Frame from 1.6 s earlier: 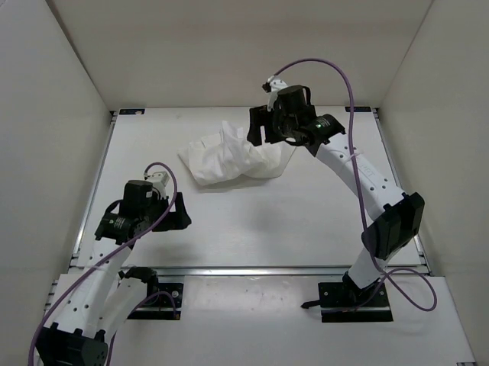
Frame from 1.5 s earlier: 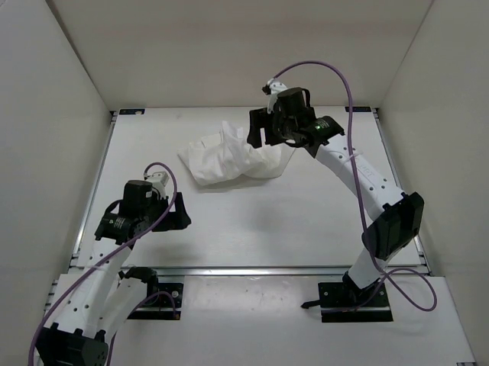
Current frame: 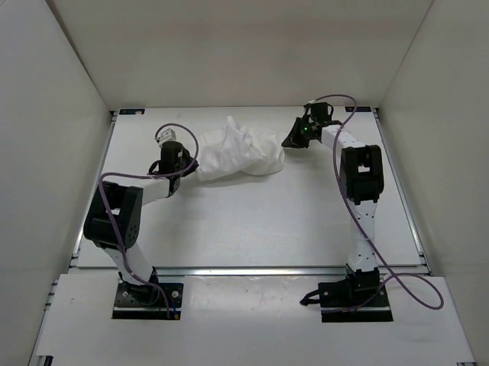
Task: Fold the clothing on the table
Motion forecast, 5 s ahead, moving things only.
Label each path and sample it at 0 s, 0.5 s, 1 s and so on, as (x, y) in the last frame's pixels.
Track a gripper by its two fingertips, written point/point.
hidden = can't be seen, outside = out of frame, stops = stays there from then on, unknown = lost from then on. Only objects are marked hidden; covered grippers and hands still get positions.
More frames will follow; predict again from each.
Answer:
white pleated skirt: (238, 153) (241, 159) (244, 165) (247, 171) (247, 171) (247, 171) (253, 154) (254, 176) (249, 184) (244, 190) (242, 192)
robot's left gripper: (194, 159)/(194, 159) (161, 121)/(161, 121) (176, 149)/(181, 147) (188, 188)/(204, 182) (197, 213)/(214, 207) (211, 210)/(211, 210) (203, 134)/(203, 134) (197, 117)/(197, 117) (192, 101)/(192, 101) (198, 223)/(209, 219) (199, 233)/(212, 231)
robot's right gripper: (283, 143)/(283, 143) (303, 124)/(303, 124) (313, 110)/(313, 110) (297, 174)/(306, 176) (291, 203)/(301, 205) (293, 209)/(293, 209) (296, 151)/(296, 151) (303, 119)/(303, 119) (297, 108)/(297, 108) (288, 218)/(295, 220) (293, 223)/(303, 223)

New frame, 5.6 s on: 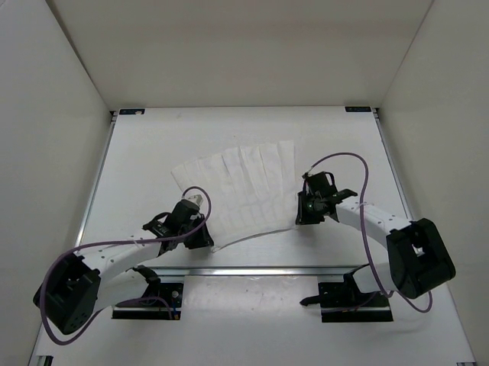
white pleated skirt: (242, 192) (250, 192) (252, 210) (253, 209) (254, 208) (256, 205) (255, 202) (254, 200) (256, 199) (265, 194) (273, 189)
robot's left gripper: (210, 243)/(213, 243) (208, 229)/(208, 229) (201, 234)/(201, 234) (203, 202)/(203, 202) (201, 215)/(201, 215) (203, 205)/(203, 205) (195, 167)/(206, 160) (191, 214)/(205, 207) (187, 220)/(201, 213) (210, 213)/(210, 213) (241, 207)/(241, 207)
robot's right gripper: (297, 222)/(298, 222) (301, 220)/(301, 220) (305, 238)/(305, 238) (308, 208)/(308, 208) (308, 220)/(308, 220) (306, 210)/(306, 210) (297, 160)/(308, 164) (306, 212)/(319, 219) (300, 213)/(306, 217) (316, 211)/(316, 211) (285, 168)/(285, 168)

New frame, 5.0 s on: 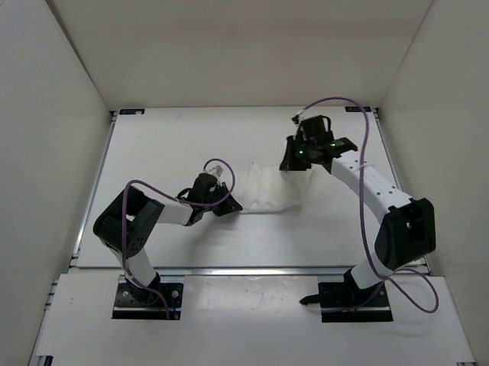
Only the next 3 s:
white pleated skirt: (274, 189) (266, 192) (260, 194) (257, 193) stops
robot's left gripper: (241, 207)/(241, 207) (239, 206)/(239, 206) (226, 208)/(235, 203) (205, 205)/(213, 200) (199, 209)/(207, 203) (193, 209)/(204, 203) (187, 214)/(208, 212)
robot's right gripper: (280, 168)/(280, 168) (242, 197)/(242, 197) (234, 192)/(242, 191) (257, 193)/(258, 194) (244, 183)/(247, 184) (237, 193)/(239, 194) (269, 169)/(275, 169)

